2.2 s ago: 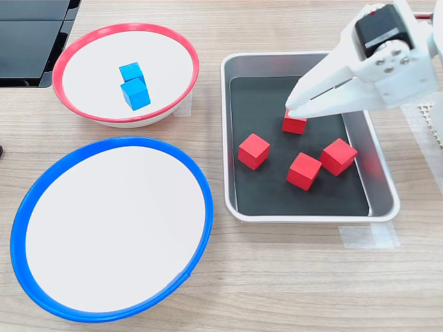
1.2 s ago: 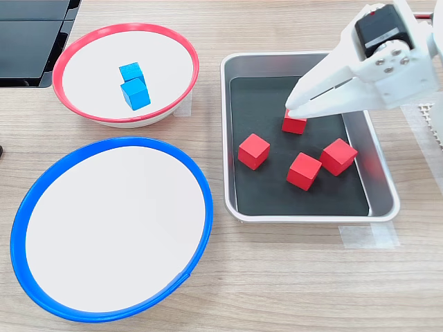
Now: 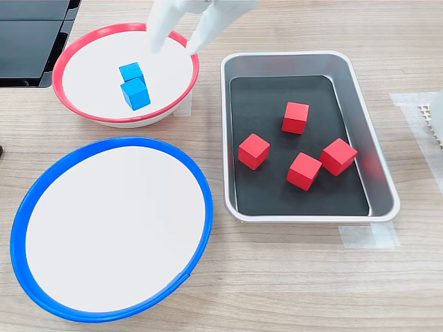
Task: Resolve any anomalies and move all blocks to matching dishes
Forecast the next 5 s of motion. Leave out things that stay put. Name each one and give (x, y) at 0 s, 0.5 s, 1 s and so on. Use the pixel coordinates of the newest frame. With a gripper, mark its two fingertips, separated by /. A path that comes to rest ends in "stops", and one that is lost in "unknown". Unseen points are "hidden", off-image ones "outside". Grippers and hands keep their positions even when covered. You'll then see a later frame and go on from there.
blue cube: (136, 94) (136, 94) (131, 82) (123, 111) (113, 166) (103, 221) (101, 232) stops
blue cube: (132, 76) (132, 76) (132, 76) (132, 76) (132, 76) (132, 76) (132, 76) (131, 77) (131, 77) (137, 105) (151, 179)
gripper: (186, 52)/(167, 50) (153, 83)/(131, 87) (148, 92)/(144, 94) (116, 120)/(114, 120) (132, 179)/(113, 189) (126, 46)/(105, 45) (136, 45)/(120, 49) (141, 62)/(126, 67) (140, 76)/(126, 82) (117, 67)/(115, 68) (152, 166)/(144, 171)

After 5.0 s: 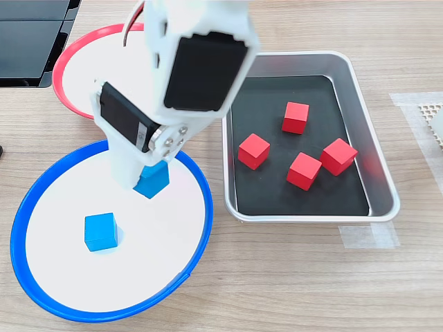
blue cube: (151, 179) (136, 243) stops
red cube: (254, 151) (254, 151) (254, 151) (254, 151) (248, 132) (241, 112) (209, 98) (138, 95) (111, 94) (113, 94) (116, 93)
gripper: (152, 166)/(144, 171) (180, 127)/(163, 140) (245, 90)/(234, 104) (250, 122)/(239, 137) (252, 134)/(244, 147) (259, 138)/(258, 139) (179, 54)/(177, 55) (139, 59)/(128, 63) (212, 47)/(201, 54) (294, 83)/(284, 92) (318, 93)/(297, 92)

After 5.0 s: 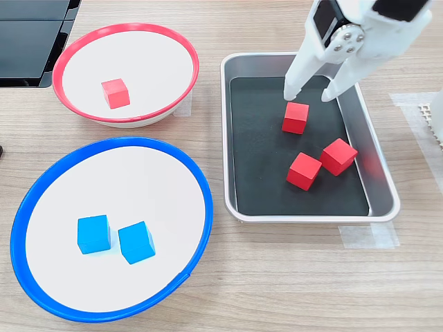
red cube: (296, 118) (296, 118) (242, 95) (151, 55) (144, 64) (138, 72) (133, 79) stops
red cube: (304, 172) (304, 172) (304, 172) (304, 172) (304, 172) (304, 172) (304, 172) (304, 170) (286, 146) (193, 74) (129, 101)
gripper: (318, 93)/(297, 92) (310, 117)/(288, 114) (285, 104)/(284, 104) (160, 62)/(158, 61) (167, 52)/(148, 45) (300, 112)/(266, 118) (312, 149)/(283, 160) (304, 154)/(289, 168) (296, 148)/(295, 149) (200, 62)/(198, 62) (149, 75)/(131, 74)

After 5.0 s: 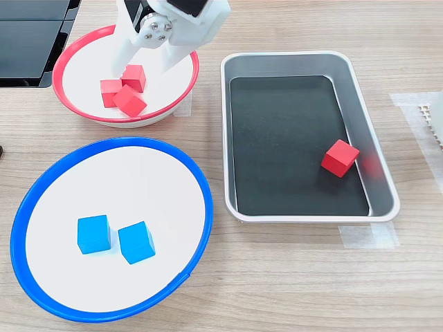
red cube: (340, 158) (340, 158) (340, 158) (341, 157) (324, 145) (227, 102) (148, 72) (143, 88) stops
gripper: (149, 75)/(131, 74) (244, 68)/(232, 71) (343, 121)/(323, 137) (334, 137)/(320, 155) (337, 143)/(335, 146) (192, 68)/(190, 68) (159, 60)/(149, 61) (166, 33)/(161, 31) (274, 65)/(274, 65) (298, 92)/(298, 92) (298, 94)/(298, 94)

